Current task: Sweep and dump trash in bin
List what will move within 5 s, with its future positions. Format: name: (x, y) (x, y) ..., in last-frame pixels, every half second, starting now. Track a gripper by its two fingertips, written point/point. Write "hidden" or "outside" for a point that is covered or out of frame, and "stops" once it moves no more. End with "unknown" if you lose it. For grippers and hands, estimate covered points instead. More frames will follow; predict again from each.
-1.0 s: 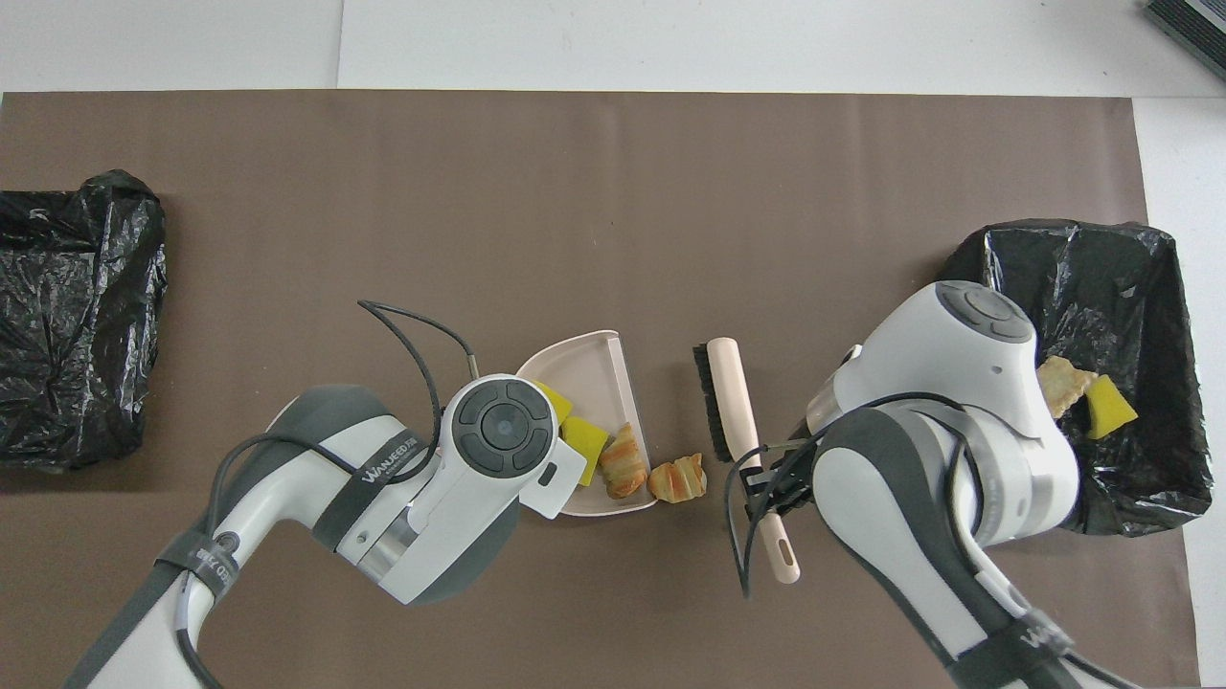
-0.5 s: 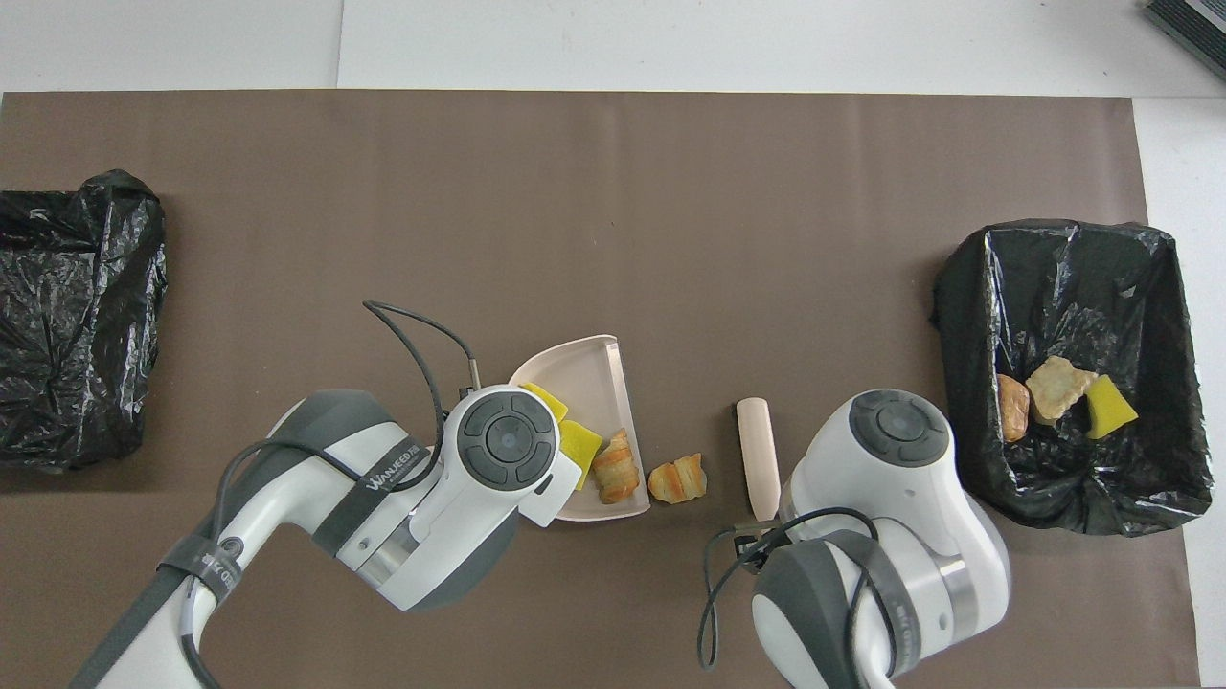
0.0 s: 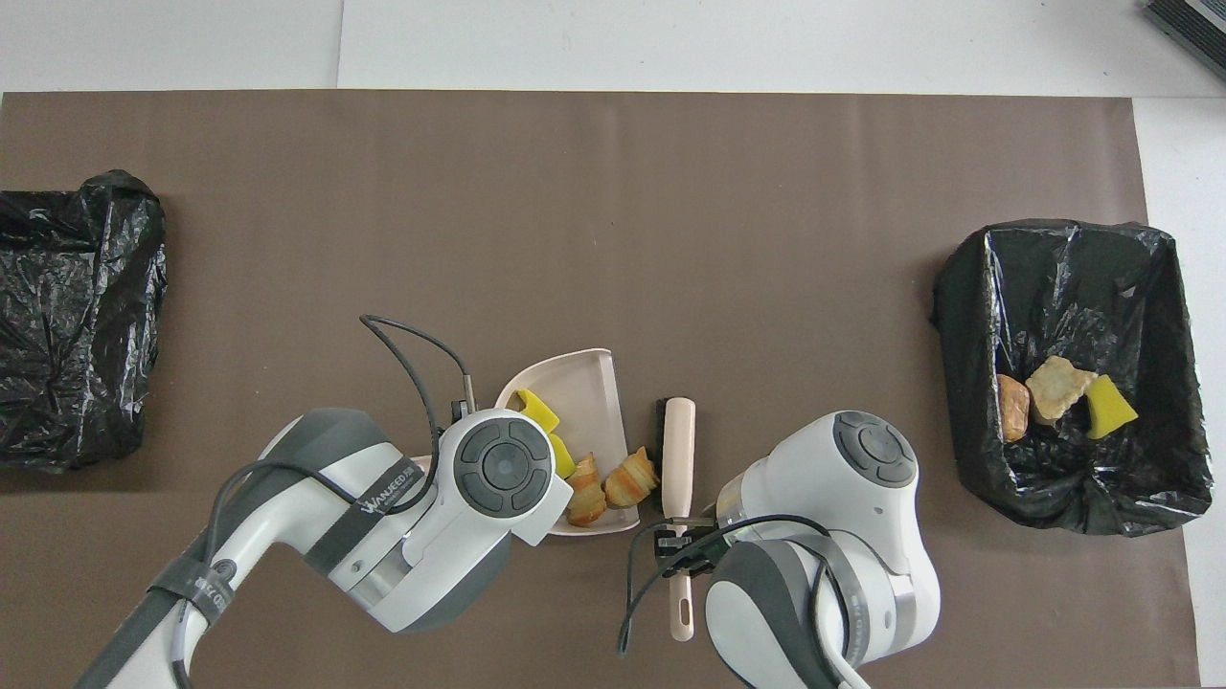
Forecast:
pale pink dustpan: (542, 446) (541, 445) (543, 437) (469, 384) (315, 324) (86, 302) (4, 306) hidden hidden hidden (73, 295)
beige hand brush: (678, 507) (637, 501) (745, 477) (757, 497) (705, 524) (619, 555) (617, 569) (631, 570) stops
yellow sponge piece: (534, 411) (550, 388) (549, 379) (477, 324) (326, 261) (123, 235) hidden hidden hidden (6, 296) hidden
yellow sponge piece: (546, 455) (538, 430) (531, 422) (458, 371) (308, 314) (105, 295) hidden hidden hidden (2, 355) hidden
croissant piece: (584, 494) (558, 472) (543, 462) (472, 418) (325, 367) (125, 350) hidden hidden hidden (17, 415) (10, 419)
croissant piece: (630, 478) (586, 470) (589, 466) (522, 414) (383, 356) (151, 339) (19, 346) hidden (29, 380) (61, 390) (61, 390)
robot's left gripper: (468, 471)/(464, 447) (465, 464)/(464, 439) (457, 448)/(457, 424) (393, 389)/(393, 363) (204, 343)/(201, 313) outside outside outside outside outside outside
robot's right gripper: (687, 569)/(669, 568) (638, 566)/(620, 565) (771, 542)/(749, 543) (794, 567)/(772, 567) (705, 593)/(682, 593) (623, 612)/(602, 611) (628, 629)/(608, 628) (643, 631)/(623, 631) (641, 621)/(620, 620) (656, 617)/(596, 614) (691, 541)/(614, 532)

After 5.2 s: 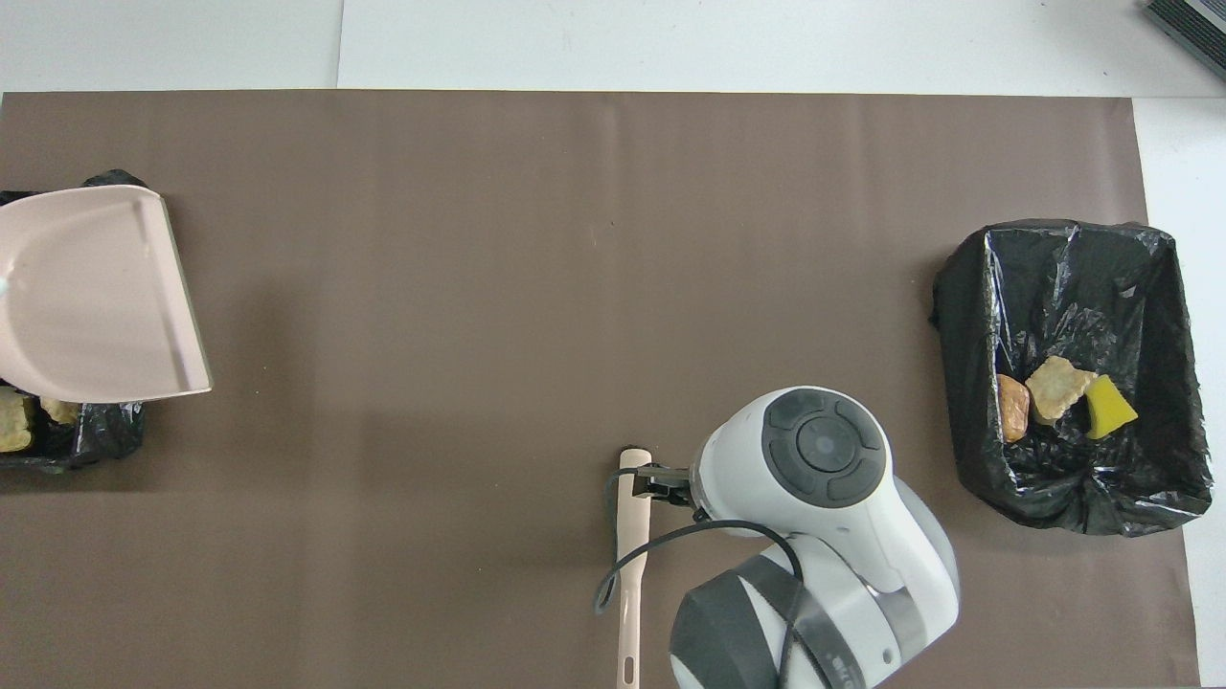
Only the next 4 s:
pale pink dustpan: (73, 295) (284, 299) (482, 302) (566, 291) (604, 275) stops
robot's left gripper: outside (216, 346)/(198, 322) (437, 370)/(415, 355) (552, 363)/(527, 355) (607, 345)/(583, 342) (609, 343)/(585, 340) (616, 336)/(563, 330) (506, 284)/(422, 287) (312, 338)/(203, 330)
robot's right gripper: (740, 502)/(660, 491) (821, 437)/(734, 421) (1009, 356)/(917, 342) (1209, 364)/(1100, 361) (1219, 367)/(1108, 364) stops

